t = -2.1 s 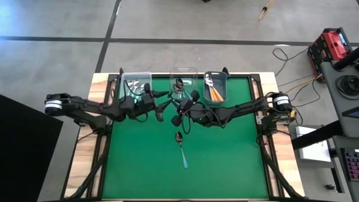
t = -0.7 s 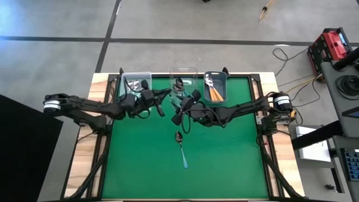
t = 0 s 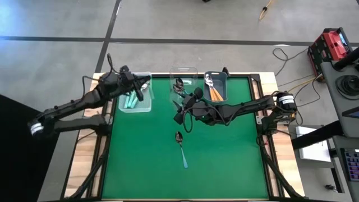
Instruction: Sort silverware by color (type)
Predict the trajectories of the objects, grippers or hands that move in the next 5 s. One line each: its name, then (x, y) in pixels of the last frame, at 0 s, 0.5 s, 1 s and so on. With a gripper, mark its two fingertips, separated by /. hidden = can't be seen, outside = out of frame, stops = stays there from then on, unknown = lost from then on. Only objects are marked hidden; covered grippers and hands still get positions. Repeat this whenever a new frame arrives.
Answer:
mint-handled spoon: (150, 88) (142, 78) (140, 81) (137, 86) (135, 90) stops
robot's left gripper: (149, 77)/(149, 77) (142, 71)/(142, 71) (141, 74)/(141, 74) (139, 76)/(139, 76) (140, 79)/(140, 79) (140, 79)/(140, 79) (141, 81)/(141, 81) (141, 82)/(141, 82) (139, 81)/(140, 81) (139, 78)/(140, 80) (143, 80)/(145, 81)
robot's right gripper: (173, 100)/(178, 94) (174, 99)/(179, 93) (176, 99)/(180, 93) (176, 99)/(180, 93) (177, 100)/(181, 94) (177, 100)/(181, 94) (177, 100)/(181, 94) (177, 100)/(181, 94) (177, 100)/(181, 94) (177, 100)/(182, 94) (175, 106)/(180, 101)

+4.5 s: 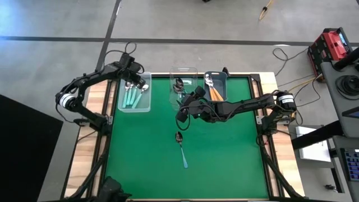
robot's left gripper: (139, 78)/(140, 80) (143, 80)/(145, 81) (149, 94)/(149, 96) (149, 97)/(149, 98) (148, 93)/(148, 95) (142, 81)/(143, 83) (141, 81)/(142, 83) (137, 82)/(138, 84) (129, 80)/(130, 82) stops
robot's right gripper: (177, 100)/(182, 94) (175, 106)/(180, 101) (170, 122)/(174, 117) (173, 130)/(177, 125) (173, 137)/(178, 132) (170, 143)/(175, 138) (178, 149)/(181, 143) (180, 148)/(181, 141) (180, 147)/(185, 142) (178, 148)/(183, 144) (181, 147)/(183, 146)

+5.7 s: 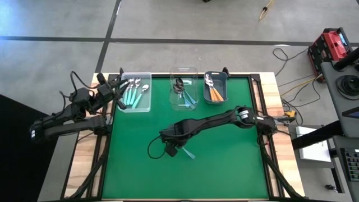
blue-handled spoon: (181, 146) (170, 129) (168, 98) (173, 91) (178, 86) (181, 86) (183, 89) (183, 90) stops
robot's right gripper: (178, 144)/(178, 144) (167, 126)/(167, 126) (165, 96)/(165, 96) (169, 76)/(170, 76) (174, 72)/(174, 72) (174, 75)/(174, 75) (178, 80)/(178, 80) (179, 81)/(179, 81) (182, 84)/(182, 84) stops

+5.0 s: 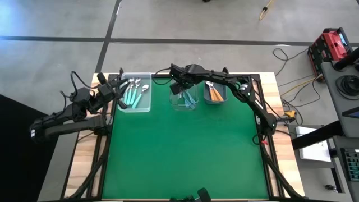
robot's right gripper: (184, 86)/(185, 86) (185, 88)/(185, 88) (185, 88)/(185, 88) (185, 88)/(185, 88) (185, 88)/(185, 88) (185, 88)/(185, 88) (185, 88)/(185, 88) (184, 88)/(185, 88) (183, 88)/(185, 87) (182, 87)/(184, 85) (181, 80)/(182, 78)

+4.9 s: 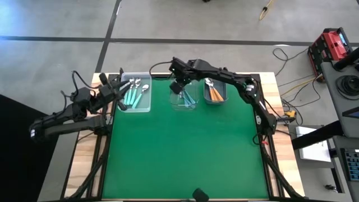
robot's left gripper: (131, 81)/(132, 83) (149, 82)/(149, 83) (170, 79)/(170, 79) (173, 84)/(173, 84) (181, 84)/(181, 84) (185, 86)/(185, 86) (188, 89)/(188, 89) (182, 88)/(182, 88) (182, 88)/(182, 88) (183, 79)/(183, 79) (167, 74)/(167, 74)
robot's right gripper: (181, 81)/(182, 80) (184, 68)/(185, 67) (187, 69)/(187, 68) (196, 81)/(196, 80) (199, 90)/(199, 89) (201, 90)/(201, 89) (200, 89)/(200, 89) (200, 90)/(201, 90) (200, 91)/(201, 90) (198, 83)/(198, 83) (186, 79)/(186, 79)

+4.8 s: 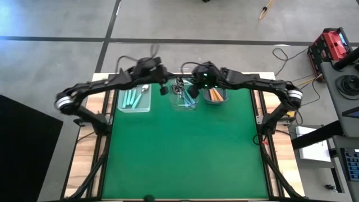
robot's left gripper: (175, 76)/(175, 76) (155, 70)/(155, 70) (145, 63)/(145, 63) stops
robot's right gripper: (190, 80)/(190, 80) (182, 79)/(182, 79) (180, 85)/(180, 85) (183, 87)/(183, 87) (182, 88)/(185, 85) (182, 88)/(185, 85) (184, 87)/(184, 87) (184, 84)/(185, 84) (188, 84)/(189, 84) (185, 87)/(185, 86) (177, 89)/(177, 88)

